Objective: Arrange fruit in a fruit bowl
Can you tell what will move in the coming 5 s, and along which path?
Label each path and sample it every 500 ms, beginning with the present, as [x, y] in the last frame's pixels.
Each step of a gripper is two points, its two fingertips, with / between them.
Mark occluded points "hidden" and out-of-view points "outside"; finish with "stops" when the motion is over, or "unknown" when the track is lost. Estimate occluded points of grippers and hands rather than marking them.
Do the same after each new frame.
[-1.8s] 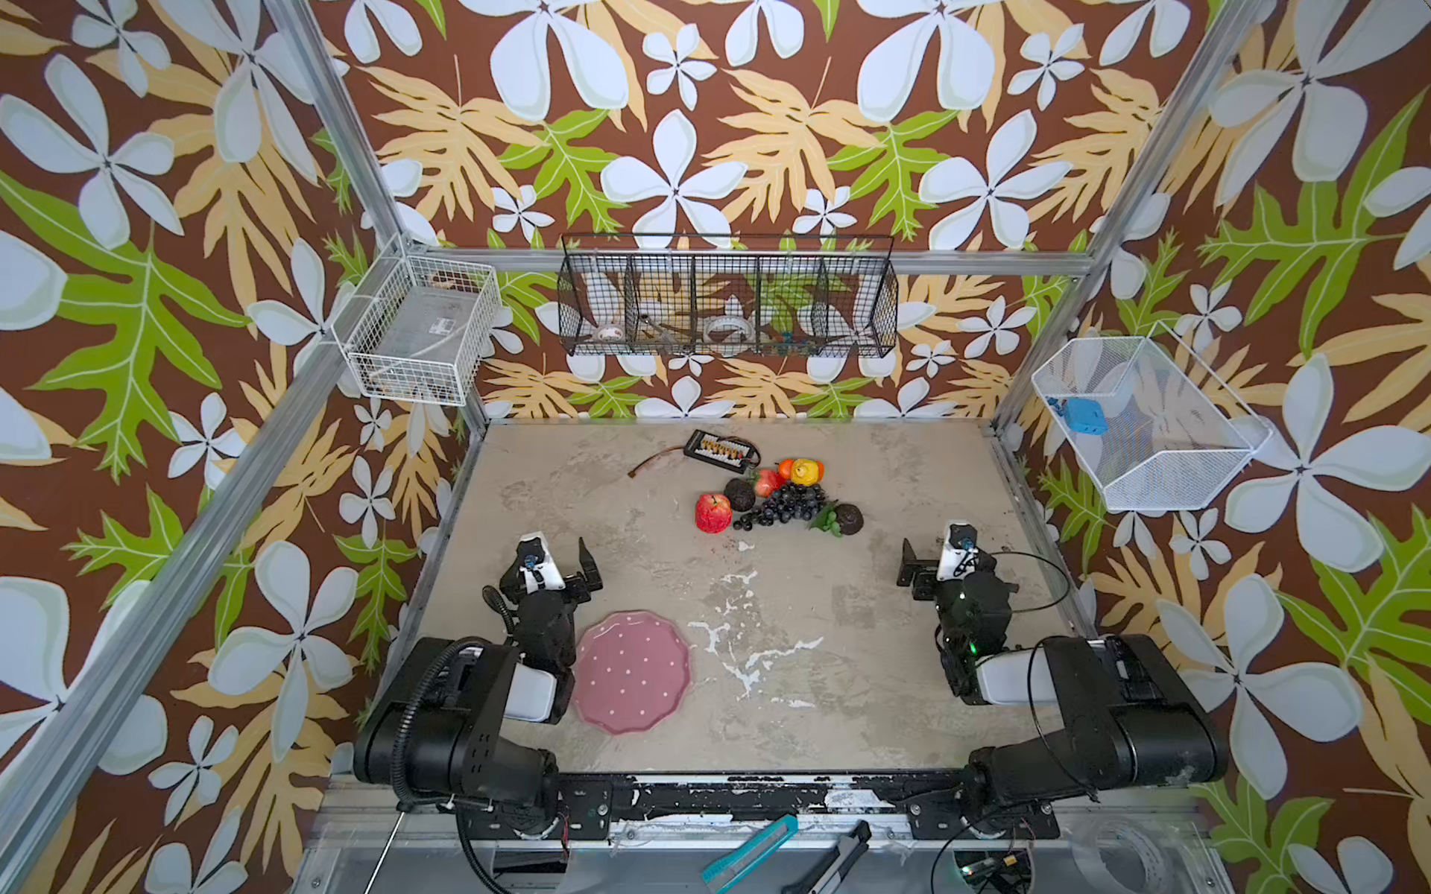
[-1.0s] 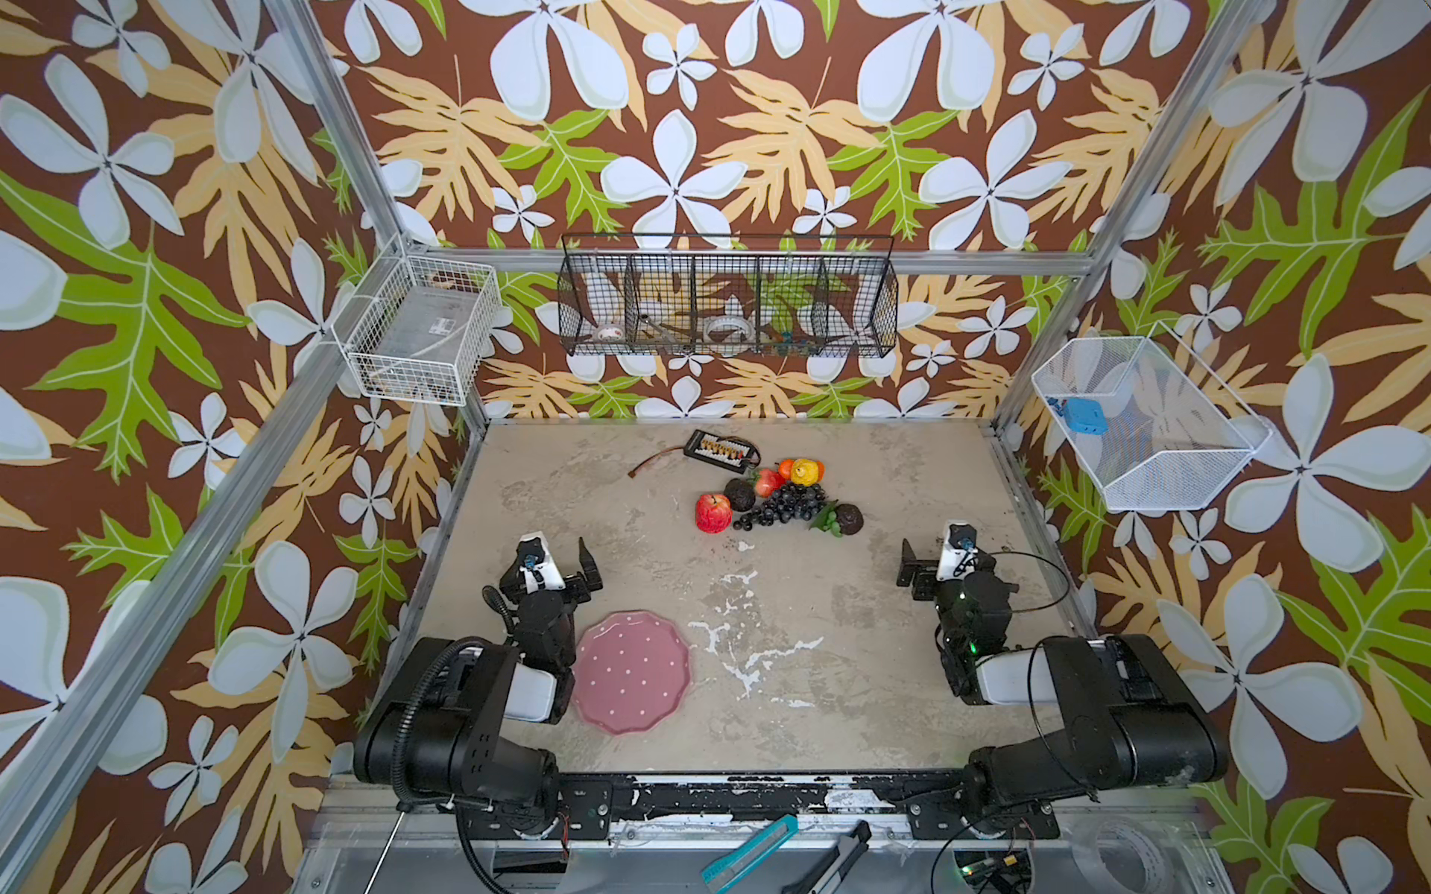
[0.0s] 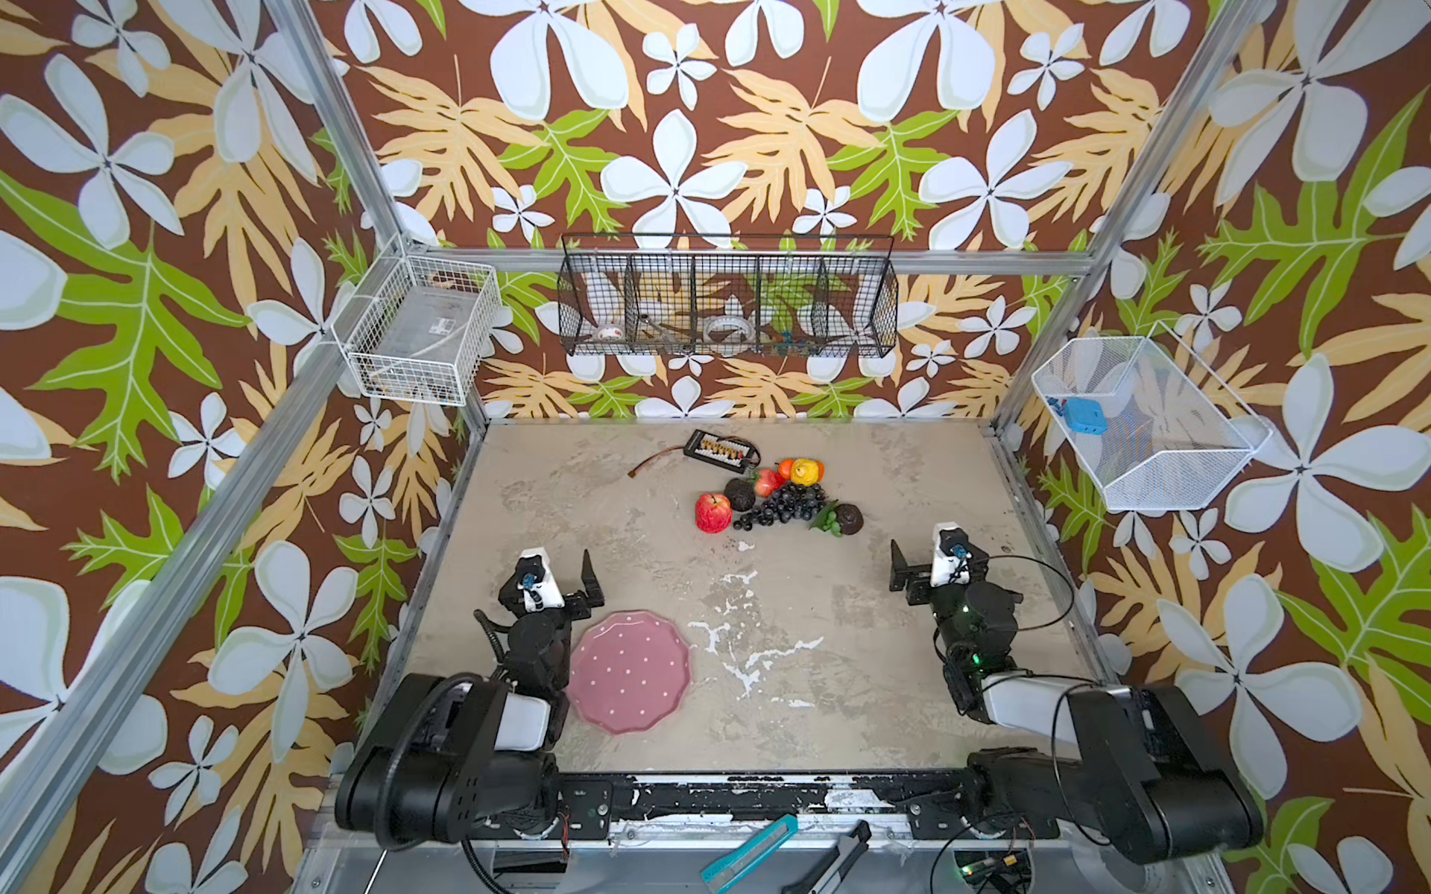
pink polka-dot plate: [630, 670] [630, 670] [630, 670] [630, 670] [631, 671] [651, 668] [672, 660] [693, 652] [703, 648] [720, 647] [747, 640]
robot's left gripper: [525, 562]/[585, 552] [528, 542]/[579, 527] [604, 570]/[640, 553] [639, 639]/[686, 623] [667, 657]/[714, 643] [700, 653]/[748, 644] [754, 639]/[802, 634] [696, 614]/[750, 612] [615, 660]/[665, 636] [656, 669]/[702, 649] [696, 656]/[741, 641]
robot's right gripper: [893, 543]/[952, 536] [914, 502]/[977, 496] [882, 537]/[930, 544] [869, 581]/[911, 591] [854, 587]/[895, 599] [862, 571]/[905, 583] [865, 583]/[909, 596] [846, 597]/[887, 609] [778, 633]/[818, 632] [759, 646]/[801, 643] [775, 634]/[818, 640]

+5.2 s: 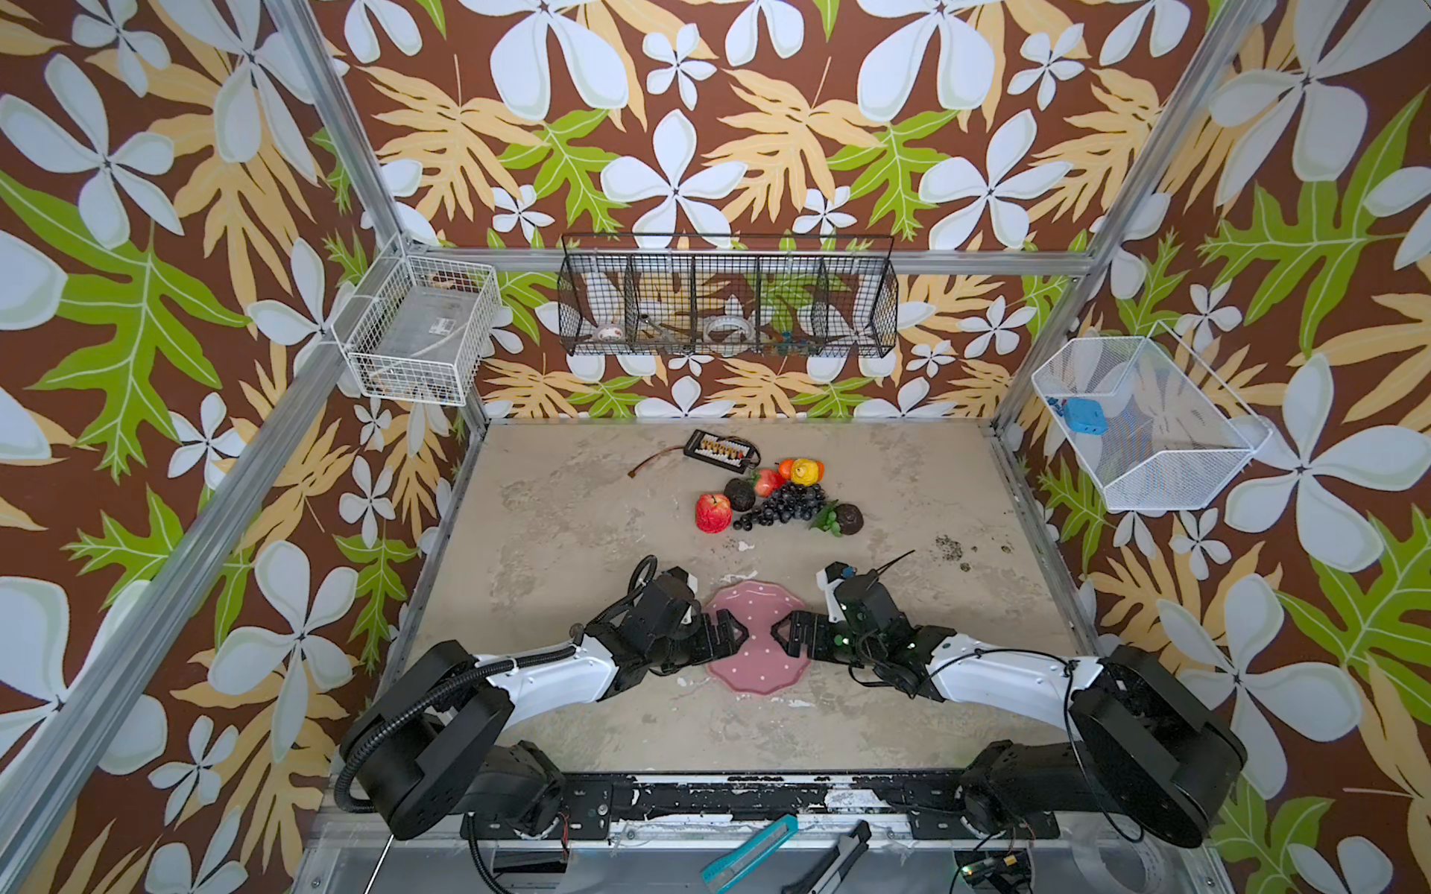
pink polka-dot plate: [758, 635] [767, 606] stops
red apple: [711, 512] [711, 512] [711, 512] [711, 512] [711, 512] [711, 512] [711, 512] [711, 512] [710, 512] [703, 514] [722, 542]
robot's left gripper: [704, 649]/[748, 634] [718, 616]/[764, 603] [710, 598]/[757, 584] [686, 522]/[732, 510] [703, 486]/[729, 482] [705, 490]/[722, 487] [708, 493]/[719, 492] [711, 495]/[719, 495] [714, 495]/[719, 494] [709, 495]/[712, 495] [717, 521]/[721, 521]
robot's right gripper: [773, 632]/[815, 639] [773, 606]/[818, 612] [778, 598]/[824, 602] [811, 580]/[860, 581] [831, 606]/[881, 607] stops

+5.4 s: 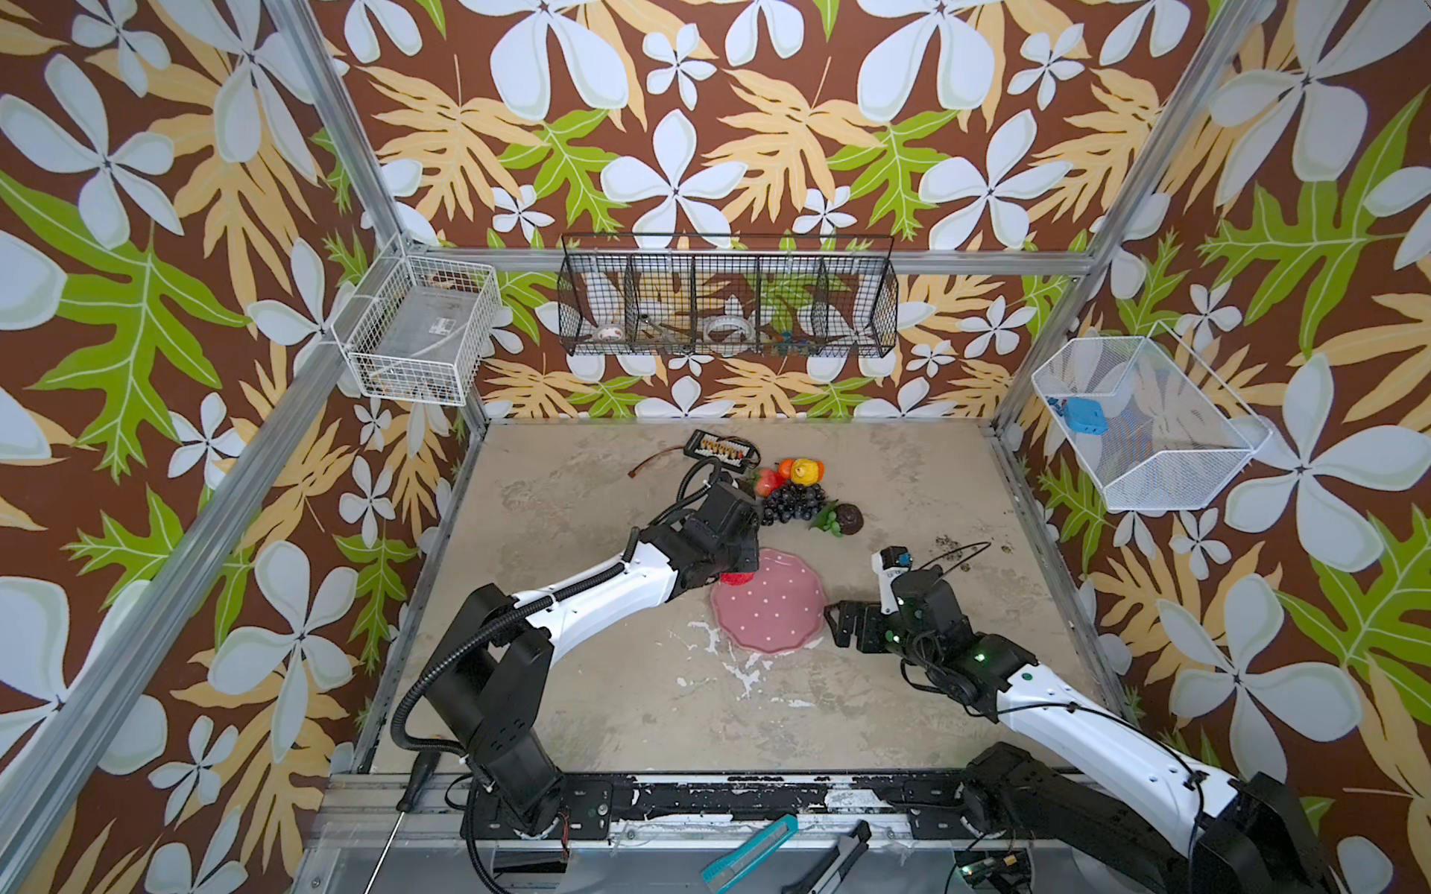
robot's left gripper: [743, 546]/[747, 546] [758, 556]/[762, 556] [755, 556]/[758, 555] [749, 554]/[764, 554] [736, 546]/[766, 546] [659, 592]/[700, 591] [635, 611]/[679, 611] stops
robot's right gripper: [825, 612]/[875, 613] [827, 617]/[877, 618] [827, 618]/[877, 620] [827, 617]/[877, 618] [827, 610]/[877, 612] [829, 571]/[884, 569] [830, 537]/[880, 535] [826, 519]/[870, 517] stops

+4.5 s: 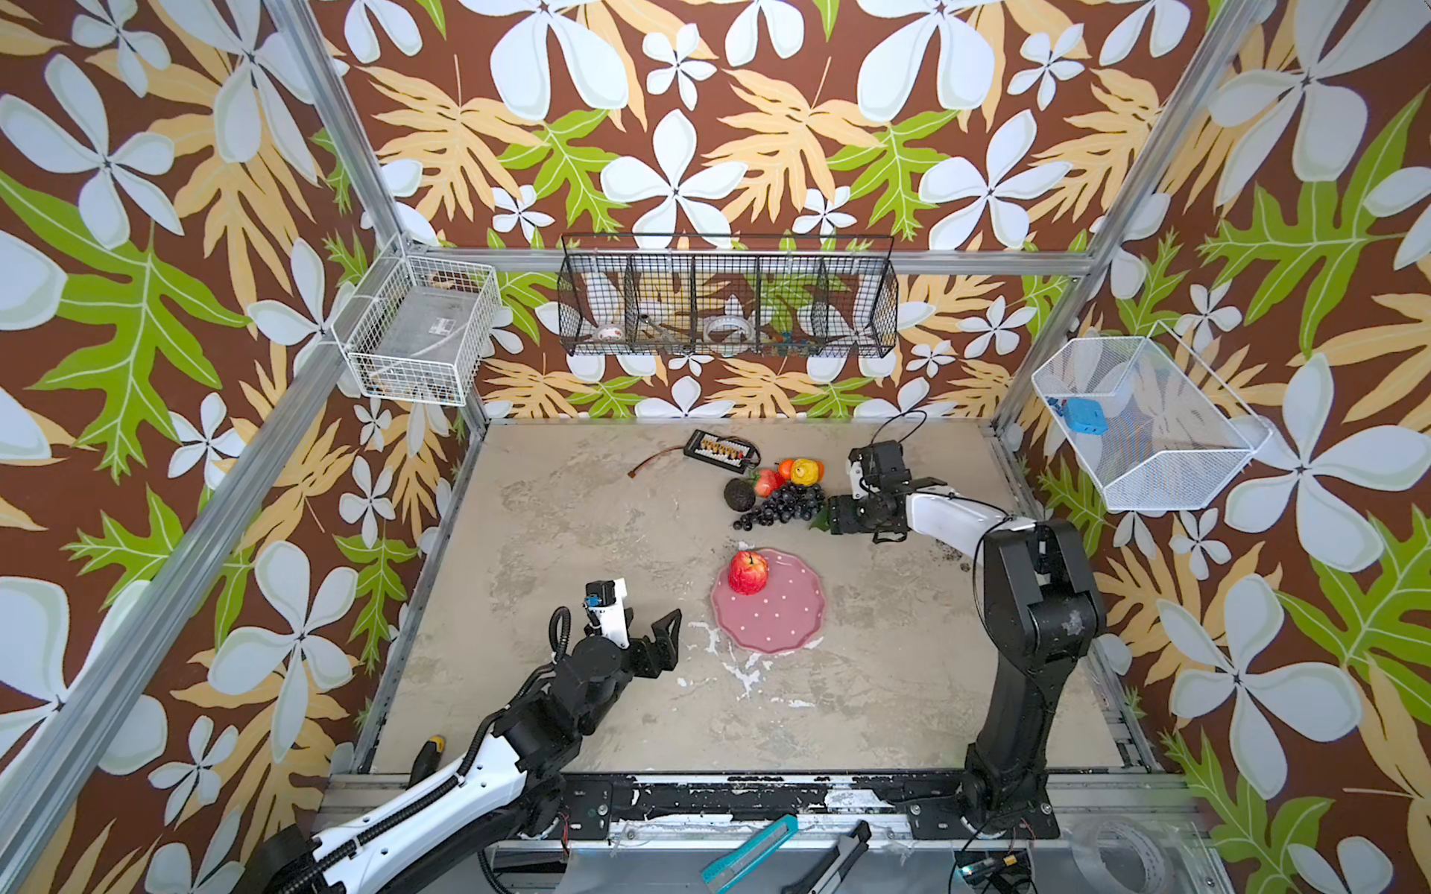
dark mangosteen with green cap: [843, 516] [841, 516] [847, 518] [847, 540] [816, 577] [794, 588] [776, 597] [768, 602] [766, 603] stops
robot's left gripper: [633, 611]/[679, 614] [632, 612]/[678, 614] [631, 612]/[677, 614] [646, 612]/[690, 615] [711, 597]/[744, 604] [737, 607]/[760, 613] [742, 610]/[760, 614] [743, 610]/[756, 613] [747, 611]/[752, 612] stops
robot's right gripper: [829, 520]/[866, 518] [830, 521]/[863, 519] [834, 518]/[864, 516] [838, 544]/[867, 545] [795, 582]/[823, 578] [770, 597]/[798, 591] [763, 603]/[790, 596] stops

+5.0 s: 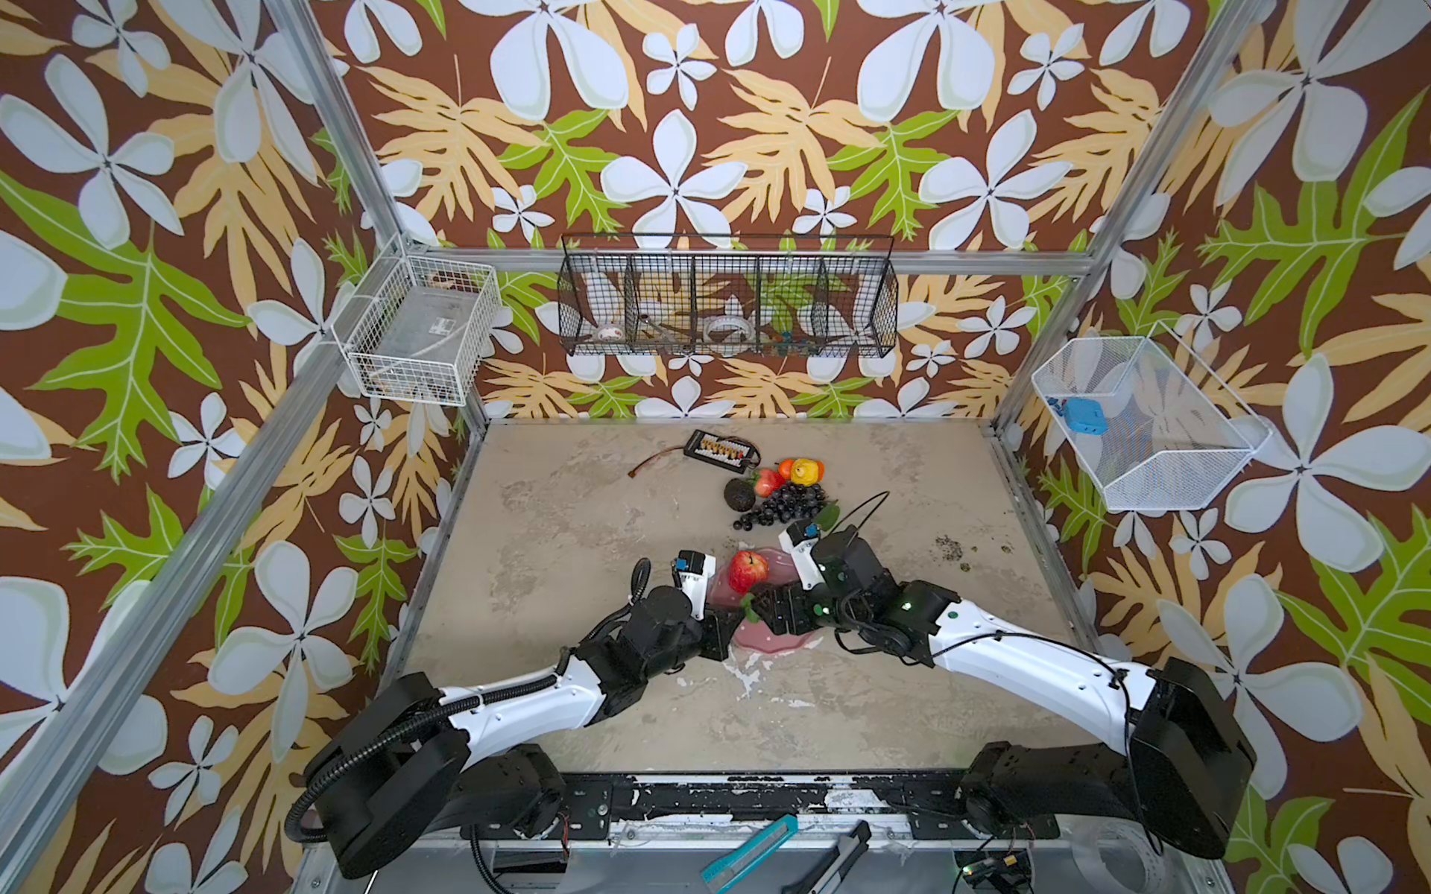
dark mangosteen with green cap: [756, 606] [744, 590] [733, 580] hidden hidden hidden hidden hidden hidden [733, 601] [733, 601]
robot's left gripper: [740, 612]/[744, 612] [730, 593]/[735, 594] [716, 596]/[721, 597] [720, 597]/[725, 599] [730, 604]/[734, 606] [726, 600]/[737, 604] [726, 594]/[743, 601] [717, 583]/[747, 593] [667, 576]/[712, 581] [610, 603]/[658, 599] [601, 613]/[654, 612]
robot's right gripper: [752, 605]/[788, 595] [805, 586]/[851, 577] [837, 606]/[885, 599] [836, 619]/[884, 612] [836, 619]/[884, 612] [836, 618]/[884, 612] [836, 616]/[884, 610] [840, 598]/[894, 591] [850, 563]/[903, 559] [832, 523]/[884, 518] [811, 471]/[848, 467]

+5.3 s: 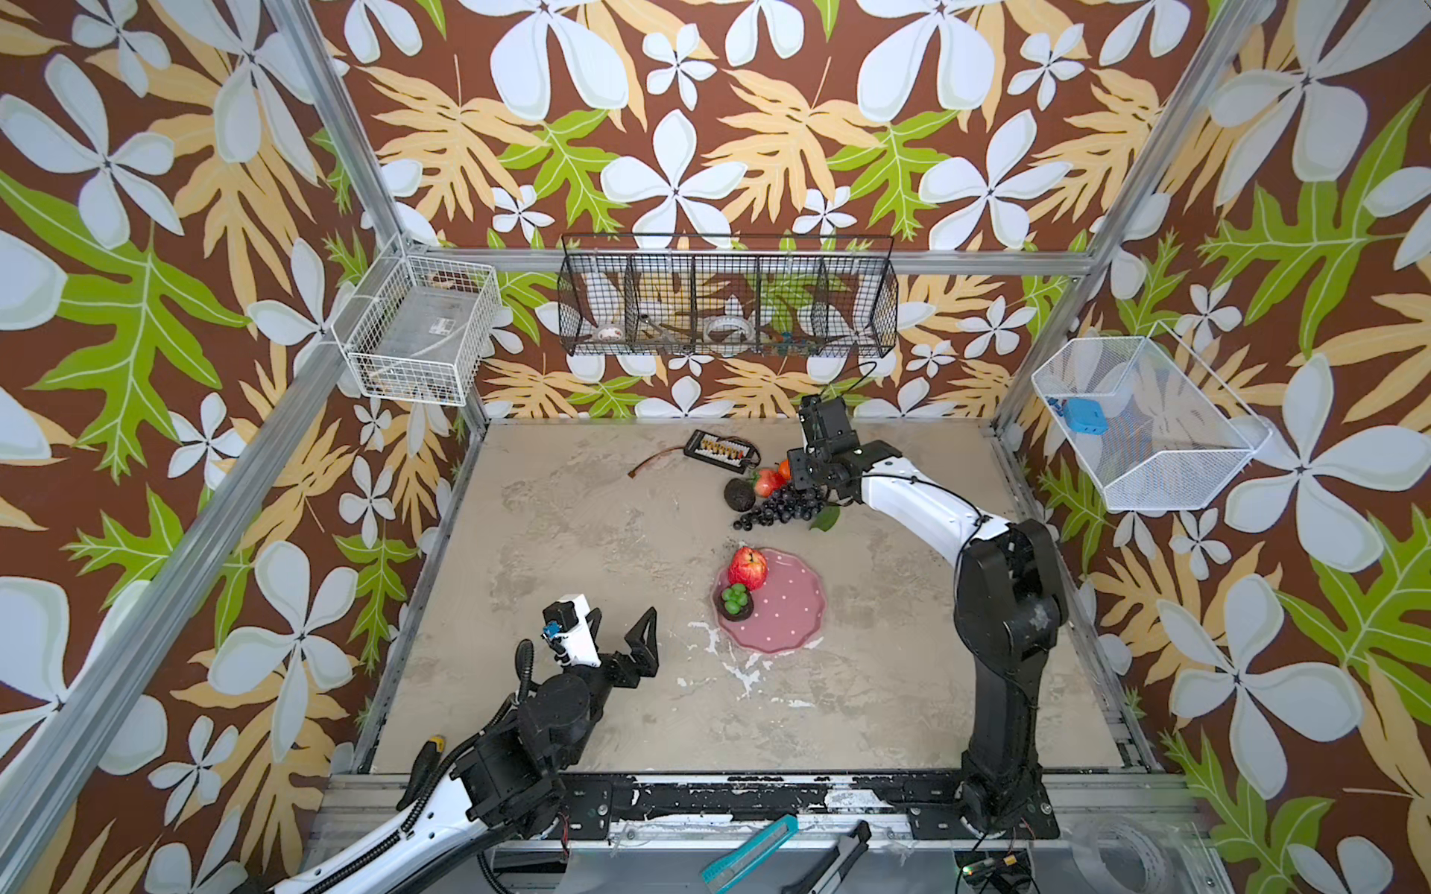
robot's right gripper: [795, 465]/[824, 459] [788, 463]/[805, 459] [792, 468]/[803, 465] [798, 467]/[800, 466] [789, 474]/[815, 467] [785, 467]/[819, 462] [786, 473]/[819, 469] [784, 476]/[812, 473] [788, 464]/[811, 462] [791, 474]/[815, 470] [782, 563]/[805, 552]

